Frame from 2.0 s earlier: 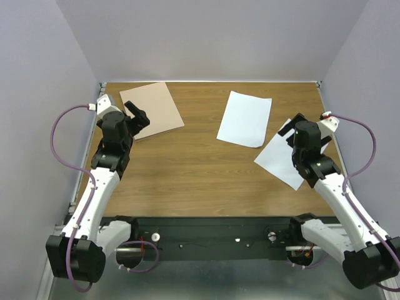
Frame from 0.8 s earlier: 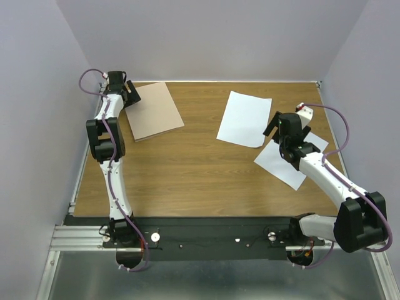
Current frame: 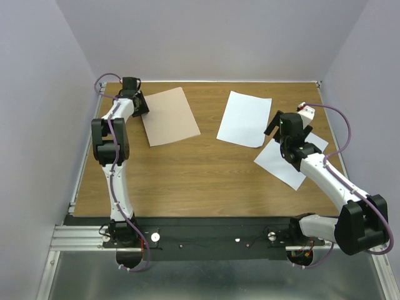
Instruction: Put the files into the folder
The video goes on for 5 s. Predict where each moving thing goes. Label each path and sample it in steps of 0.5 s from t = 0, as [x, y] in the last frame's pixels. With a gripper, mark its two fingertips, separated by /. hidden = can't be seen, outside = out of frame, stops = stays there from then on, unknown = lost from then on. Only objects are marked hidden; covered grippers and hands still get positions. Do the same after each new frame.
tan folder with metal clip: [168, 116] [193, 145] [203, 157] [203, 157] [203, 157] [203, 157] [203, 157] [203, 157] [203, 156] [202, 154] [203, 149]
robot's left gripper: [140, 114]/[146, 112] [164, 138]/[169, 137] [168, 144]/[186, 141] [180, 56]/[205, 63] [227, 113]/[235, 135] [206, 166]/[204, 186] [209, 172]/[206, 193] [209, 173]/[207, 193] [206, 173]/[204, 192] [205, 174]/[204, 186] [205, 179]/[205, 179]
robot's right gripper: [272, 126]/[291, 136] [268, 125]/[286, 134] [260, 129]/[277, 137] [266, 132]/[283, 141] [277, 136]/[295, 147] [279, 140]/[297, 151] [280, 141]/[298, 152] [281, 139]/[299, 151] [280, 140]/[298, 151] [279, 141]/[297, 152] [276, 142]/[294, 152]

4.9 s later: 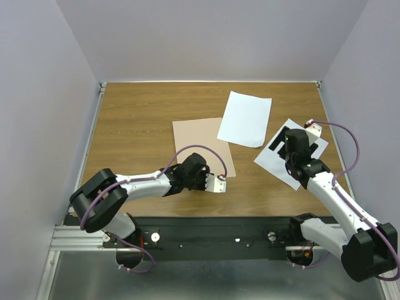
tan folder with metal clip: [203, 150] [204, 148] [204, 146] [202, 142] [206, 139] [213, 135] [210, 137] [201, 142] [193, 148] [191, 151] [191, 151]
robot's left gripper: [205, 179]/[205, 179] [206, 173]/[206, 173] [205, 168]/[205, 168] [205, 167]/[205, 167] [200, 118]/[213, 136] [197, 31]/[224, 34] [143, 98]/[166, 89] [119, 131]/[135, 117] [110, 145]/[124, 130] [115, 145]/[129, 132] [160, 132]/[178, 124]
robot's right gripper: [277, 141]/[295, 152] [261, 146]/[278, 155] [232, 151]/[244, 161] [224, 153]/[224, 153] [216, 147]/[216, 147] [224, 141]/[224, 141] [208, 142]/[208, 142] [174, 172]/[186, 163] [151, 202]/[164, 182] [156, 187]/[171, 170] [237, 124]/[255, 131]

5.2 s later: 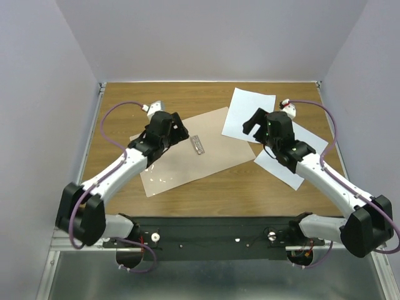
tan folder with metal clip: [191, 151] [191, 151] [191, 151] [191, 151] [191, 151] [191, 151] [192, 158] [192, 160] stops
robot's left gripper: [170, 137]/[187, 131] [182, 140]/[197, 135] [185, 139]/[194, 136] [185, 142]/[192, 140] [187, 141]/[192, 139] [192, 140]/[192, 140] [193, 146]/[193, 146] [193, 149]/[193, 149] stops
robot's right gripper: [245, 124]/[263, 132] [246, 127]/[264, 136] [248, 128]/[265, 137] [248, 128]/[266, 137] [248, 128]/[266, 137] [246, 130]/[264, 138] [223, 146]/[238, 149] [201, 162]/[214, 160] [199, 162]/[204, 161] [199, 164]/[202, 163] [198, 165]/[200, 165]

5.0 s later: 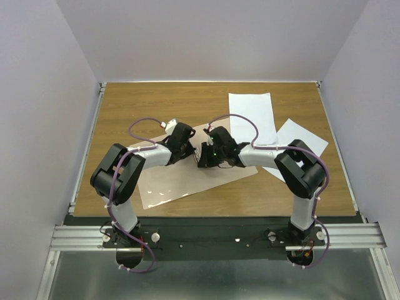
robot's left gripper: [192, 150]/[192, 150] [192, 150]/[192, 150] [195, 147]/[195, 147] [195, 145]/[195, 145] [195, 143]/[195, 143] [194, 142]/[194, 142] [193, 143]/[193, 143] [190, 146]/[190, 146] [189, 146]/[189, 146] [182, 135]/[194, 132] [187, 163]/[203, 163]
robot's right gripper: [198, 165]/[200, 165] [199, 165]/[200, 165] [204, 163]/[204, 163] [207, 160]/[207, 160] [210, 152]/[210, 152] [207, 146]/[207, 146] [203, 142]/[208, 143] [207, 143]/[220, 145] [212, 157]/[224, 160] stops

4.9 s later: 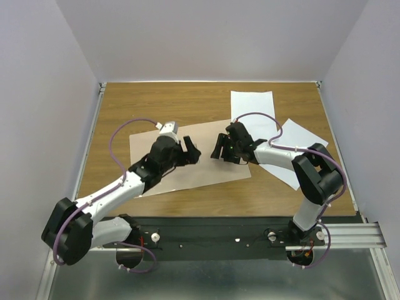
robot's left gripper: [183, 154]/[200, 152] [193, 160]/[208, 161] [193, 151]/[206, 151] [194, 149]/[208, 150] [192, 136]/[205, 135] [189, 128]/[202, 127] [209, 118]/[224, 119] [219, 129]/[233, 131] [213, 133]/[228, 134] [206, 133]/[221, 134] [181, 149]/[196, 146]
robot's right gripper: [212, 157]/[225, 160] [212, 157]/[225, 160] [212, 157]/[224, 160] [212, 157]/[224, 160] [211, 157]/[224, 160] [212, 156]/[225, 159] [249, 127]/[263, 135] [273, 135]/[285, 144] [271, 134]/[277, 140] [272, 137]/[272, 137] [270, 120]/[270, 120]

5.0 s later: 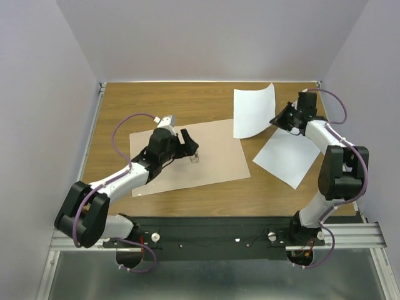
white paper sheet: [254, 112] [234, 125] [216, 146] [216, 146] [216, 148] [217, 149] stops
robot's left gripper: [182, 147]/[198, 145] [173, 160]/[188, 156] [171, 163]/[186, 158] [172, 162]/[186, 157] [173, 162]/[187, 156] stops
robot's right gripper: [271, 122]/[271, 122] [244, 130]/[244, 130] [244, 157]/[244, 157] [243, 157]/[243, 157] [240, 161]/[240, 161] [241, 163]/[241, 163] [240, 164]/[240, 164] [240, 164]/[240, 164] [241, 166]/[241, 166] [240, 166]/[243, 168] [239, 165]/[251, 173]

